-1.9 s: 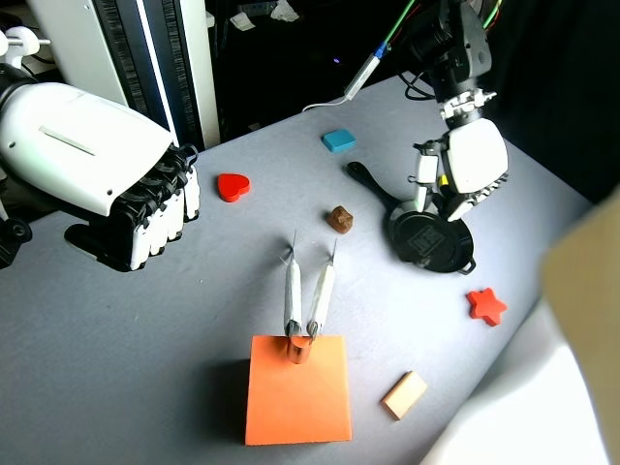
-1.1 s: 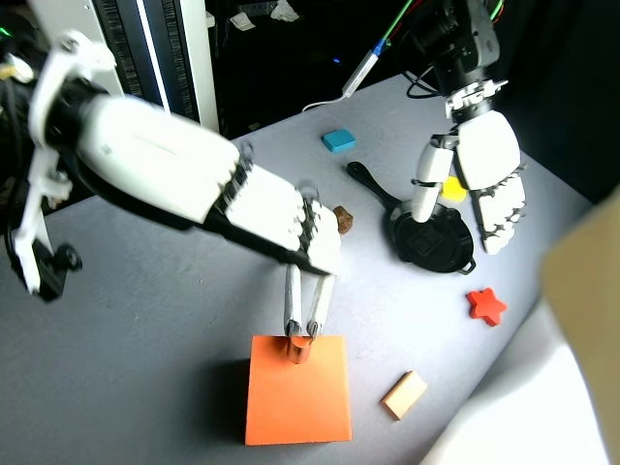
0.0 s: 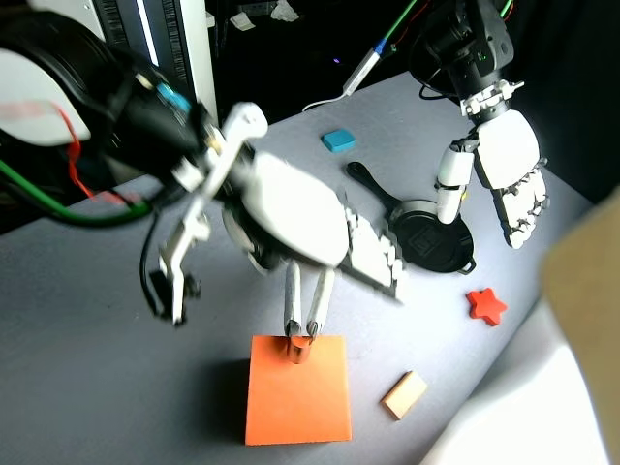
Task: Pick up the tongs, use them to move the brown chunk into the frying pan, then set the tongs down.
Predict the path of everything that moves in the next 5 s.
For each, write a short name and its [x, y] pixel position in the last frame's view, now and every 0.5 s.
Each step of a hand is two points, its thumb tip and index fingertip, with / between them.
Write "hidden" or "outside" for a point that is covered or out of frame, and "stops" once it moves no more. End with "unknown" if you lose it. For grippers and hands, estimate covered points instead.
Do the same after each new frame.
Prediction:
white and metal tongs: [308, 296] [308, 296] [308, 296] [308, 296] [308, 296] [308, 296] [306, 296] [303, 293] [304, 283] [294, 267] [272, 249]
left robot hand: [265, 266]/[399, 299] [264, 274]/[388, 311] [265, 286]/[383, 323] [271, 292]/[382, 335] [273, 295]/[378, 341] [274, 299]/[371, 343] [275, 301]/[355, 342] [276, 299]/[338, 338] [282, 288]/[330, 326] [278, 272]/[316, 310] [263, 258]/[294, 298]
right robot hand: [446, 221]/[514, 246] [455, 215]/[521, 238] [457, 215]/[521, 236] [449, 216]/[511, 240] [446, 217]/[507, 240] [450, 217]/[511, 240] [453, 217]/[514, 240] stops

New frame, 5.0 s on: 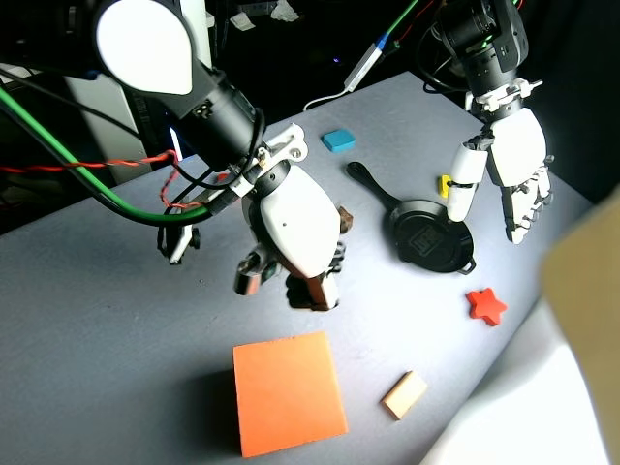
white and metal tongs: [272, 249] [287, 237] [299, 228] [306, 227] [309, 230] [312, 231] [316, 235] [315, 239] [313, 242] [315, 244] [323, 237]
left robot hand: [263, 258]/[294, 298] [275, 243]/[305, 291] [287, 235]/[318, 281] [293, 233]/[323, 277] [295, 235]/[325, 278] [297, 235]/[326, 277] [300, 239]/[329, 280] [298, 243]/[324, 282] [297, 244]/[313, 281] [297, 245]/[310, 281] [305, 240]/[314, 279]

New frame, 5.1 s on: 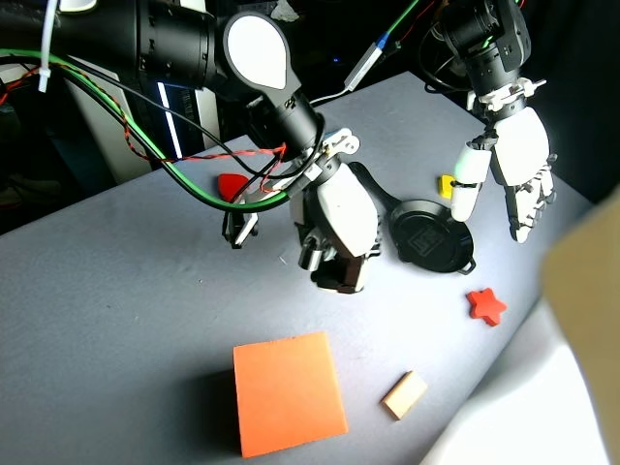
white and metal tongs: [325, 235] [353, 232] [413, 242] [421, 257] [411, 262] [402, 260] [388, 250] [361, 251] [326, 260] [315, 263] [311, 265]
left robot hand: [307, 239]/[316, 278] [334, 236]/[348, 276] [392, 245]/[413, 284] [396, 259]/[422, 298] [388, 263]/[413, 301] [379, 259]/[413, 298] [363, 248]/[413, 291] [336, 249]/[392, 290] [301, 256]/[358, 294] [267, 254]/[314, 289] [233, 248]/[268, 282]
right robot hand: [458, 219]/[519, 241] [465, 221]/[525, 240] [487, 221]/[544, 235] [500, 223]/[556, 235] [506, 223]/[561, 233] [505, 223]/[560, 235] [500, 225]/[556, 238] [480, 224]/[538, 242] [451, 221]/[511, 247] [447, 219]/[501, 244] [449, 216]/[494, 238]

